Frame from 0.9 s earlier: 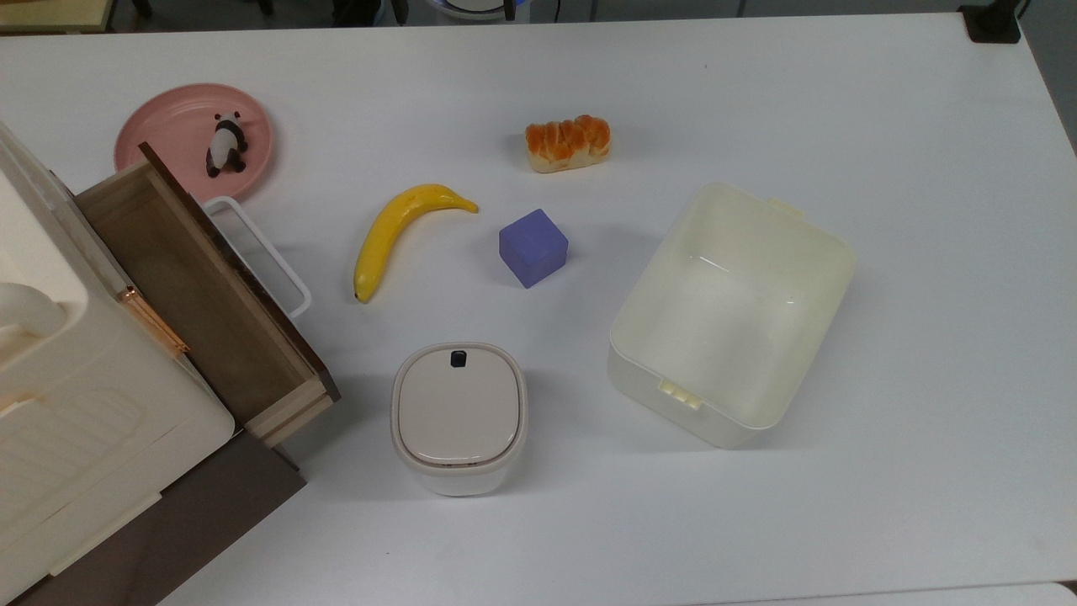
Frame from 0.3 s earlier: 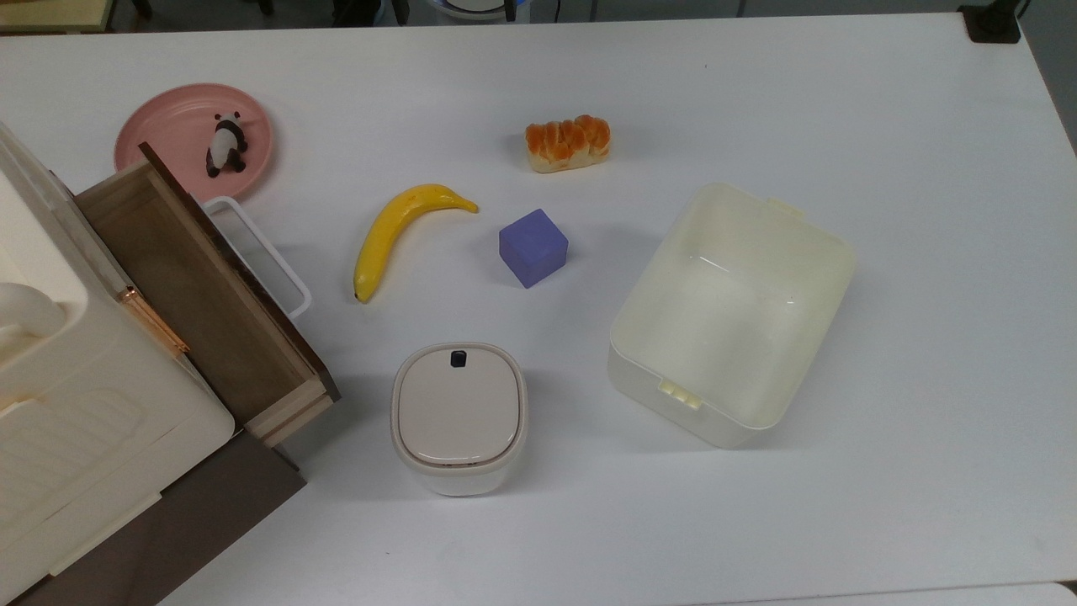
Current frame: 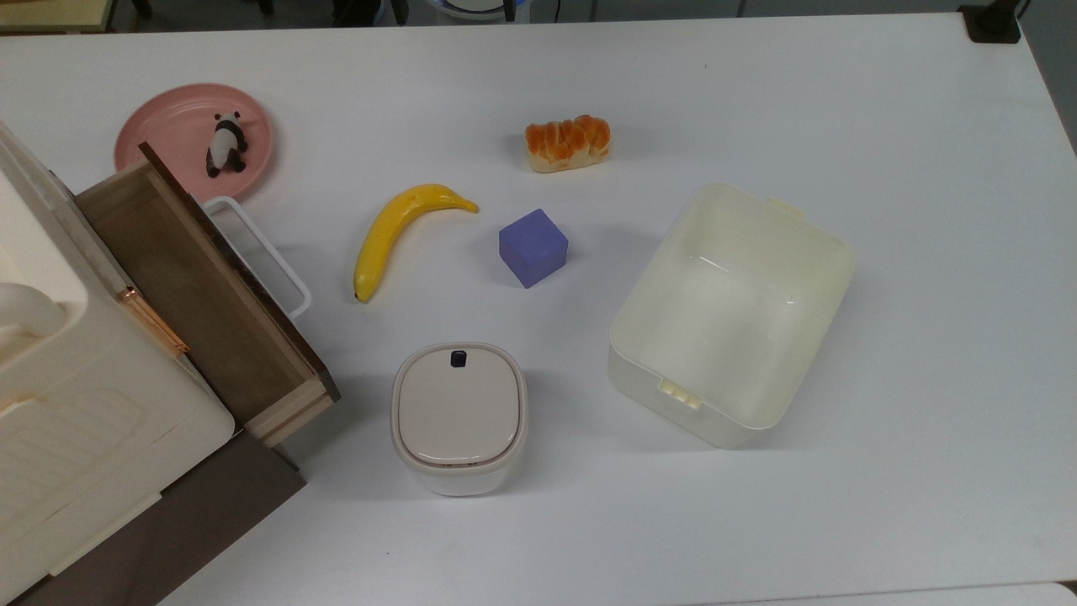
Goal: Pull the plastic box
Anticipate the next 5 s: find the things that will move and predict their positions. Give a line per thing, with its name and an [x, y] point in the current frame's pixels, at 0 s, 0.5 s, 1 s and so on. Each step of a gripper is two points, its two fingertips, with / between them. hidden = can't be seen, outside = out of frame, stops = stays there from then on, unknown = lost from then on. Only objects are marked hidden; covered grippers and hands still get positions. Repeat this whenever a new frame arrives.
translucent plastic box: [732, 315] [732, 315] [732, 315] [732, 315] [732, 315] [732, 315] [732, 315] [726, 311] [691, 291] [650, 266] [644, 263]
gripper: [408, 19]/[506, 16] [417, 19]/[514, 14] [475, 67]/[572, 53] [585, 156]/[660, 112] [708, 268]/[769, 218] [717, 301]/[756, 245] [698, 303]/[726, 245] [654, 294]/[684, 235] [623, 260]/[653, 201] [575, 229]/[606, 172] [573, 208]/[612, 154]

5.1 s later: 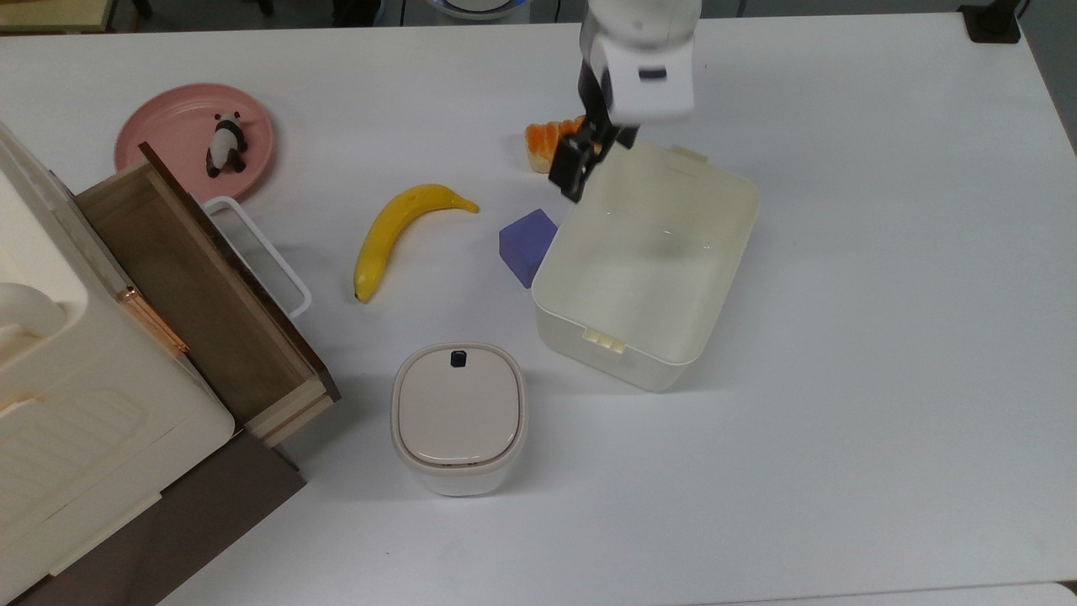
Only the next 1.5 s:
gripper: [573, 194]/[622, 145] [462, 107]/[553, 98] [409, 43]/[501, 52] [404, 42]/[496, 53]

